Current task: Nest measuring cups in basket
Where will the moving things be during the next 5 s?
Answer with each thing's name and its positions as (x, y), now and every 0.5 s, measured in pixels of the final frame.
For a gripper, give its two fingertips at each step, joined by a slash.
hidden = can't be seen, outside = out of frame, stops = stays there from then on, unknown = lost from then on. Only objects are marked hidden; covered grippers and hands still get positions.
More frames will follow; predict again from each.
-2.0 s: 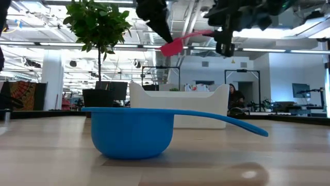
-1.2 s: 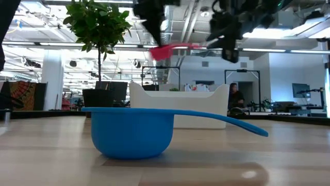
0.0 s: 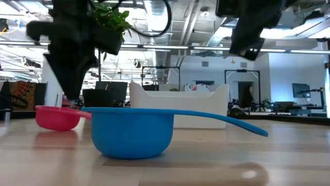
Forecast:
blue measuring cup: (145, 129) (145, 129) (146, 129) (181, 127) (201, 42) (186, 71) (177, 88) (172, 94) hidden hidden hidden
robot's left gripper: (76, 100)/(73, 100) (80, 60)/(82, 57) (76, 44)/(76, 41) (70, 46)/(68, 44) (75, 46)/(73, 44) (88, 51)/(92, 50) (96, 57)/(102, 56) (97, 57)/(103, 57) (96, 57)/(103, 57) (91, 68)/(94, 64) (72, 108)/(72, 104)
robot's right gripper: (238, 34)/(233, 53) (189, 53)/(185, 72) (146, 104)/(145, 114) (162, 118)/(161, 121) (187, 58)/(187, 59) (180, 74)/(181, 74) (175, 90)/(175, 90) (171, 97)/(172, 97) (169, 95)/(172, 97) (161, 68)/(164, 71) (172, 66)/(176, 71)

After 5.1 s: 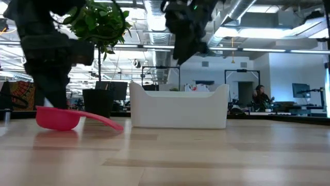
pink measuring cup: (67, 118) (53, 115) (79, 46) (111, 10) (132, 6) (140, 13) (152, 40) (167, 74) (171, 86) (174, 92) (176, 95)
robot's left gripper: (65, 113)/(65, 110) (51, 121)/(50, 120) (92, 63)/(91, 63) (126, 10)/(126, 10) (141, 7)/(141, 7) (145, 10)/(145, 11) (123, 9)/(125, 6) (113, 26)/(116, 25) (111, 39)/(114, 38) stops
robot's right gripper: (174, 60)/(179, 65) (182, 34)/(187, 41) outside/(169, 8) outside outside (154, 2)/(154, 2) (157, 31)/(157, 31) (170, 67)/(170, 67) (176, 83)/(176, 83) (176, 88)/(177, 90) (177, 88)/(181, 95)

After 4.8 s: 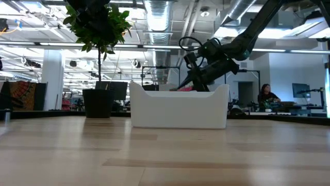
green measuring cup: hidden hidden hidden hidden hidden (12, 84) (66, 57) (140, 20) (153, 31) (166, 64) (173, 87)
robot's left gripper: (111, 40)/(115, 39) (108, 44)/(113, 40) (57, 58)/(61, 47) outside outside outside (103, 44)/(103, 44) (146, 29)/(146, 29) (156, 29)/(155, 29) (153, 30)/(156, 30) (149, 34)/(153, 32)
robot's right gripper: (176, 88)/(178, 92) (179, 84)/(184, 93) (183, 64)/(186, 70) (181, 63)/(183, 67) (179, 59)/(182, 64) (183, 55)/(185, 58) outside/(176, 10) outside/(170, 9) (173, 9)/(173, 14) (174, 51)/(174, 51) (177, 80)/(177, 80)

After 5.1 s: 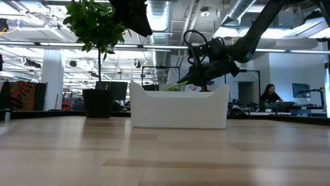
green measuring cup: (173, 88) (177, 92) hidden hidden hidden hidden hidden hidden hidden hidden (185, 90)
robot's left gripper: (148, 35)/(152, 34) (146, 39)/(150, 39) (147, 39)/(150, 38) (147, 39)/(150, 38) (147, 40)/(150, 38) (124, 37)/(129, 35) (120, 42)/(123, 41) (120, 42)/(122, 42) (120, 43)/(122, 42) (120, 43)/(122, 42) (116, 45)/(118, 45)
robot's right gripper: (177, 82)/(177, 82) (182, 87)/(183, 90) (181, 84)/(185, 95) (186, 82)/(191, 92) (185, 80)/(190, 89) (177, 82)/(183, 90) (171, 89)/(181, 103) (169, 100)/(179, 114) (169, 105)/(176, 113) (171, 109)/(175, 111) (178, 102)/(181, 104)

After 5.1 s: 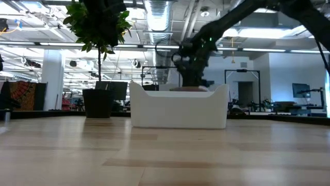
pink measuring cup: (184, 92) (181, 69) (174, 78) (173, 95) (171, 96) stops
blue measuring cup: (184, 94) (181, 72) (174, 82) (172, 99) (171, 100) stops
green measuring cup: (185, 90) (183, 66) (176, 74) (175, 91) (173, 92) stops
orange measuring cup: (184, 96) (180, 74) (173, 85) (172, 102) (170, 103) stops
purple measuring cup: hidden (180, 77) (172, 88) (171, 106) (170, 107) stops
teal measuring cup: hidden (179, 80) (172, 81) hidden hidden hidden hidden hidden hidden hidden hidden
robot's left gripper: (115, 45)/(117, 45) (116, 30)/(118, 28) (106, 8)/(107, 5) (101, 4)/(103, 1) (100, 1)/outside outside (85, 11)/(85, 11) (82, 38)/(82, 38) (84, 44)/(84, 44) (84, 52)/(84, 52) (84, 54)/(84, 54)
robot's right gripper: (181, 96)/(183, 98) (177, 60)/(179, 63) (170, 83)/(172, 85) (165, 94)/(167, 96) (164, 86)/(170, 91) (178, 6)/(182, 14) outside (254, 9)/(254, 9) (252, 27)/(252, 27) (265, 28)/(265, 28) (267, 34)/(267, 34)

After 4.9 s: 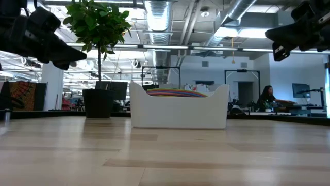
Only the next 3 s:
robot's right gripper: (267, 33)/(267, 34) (262, 44)/(262, 44) (263, 44)/(260, 48) stops

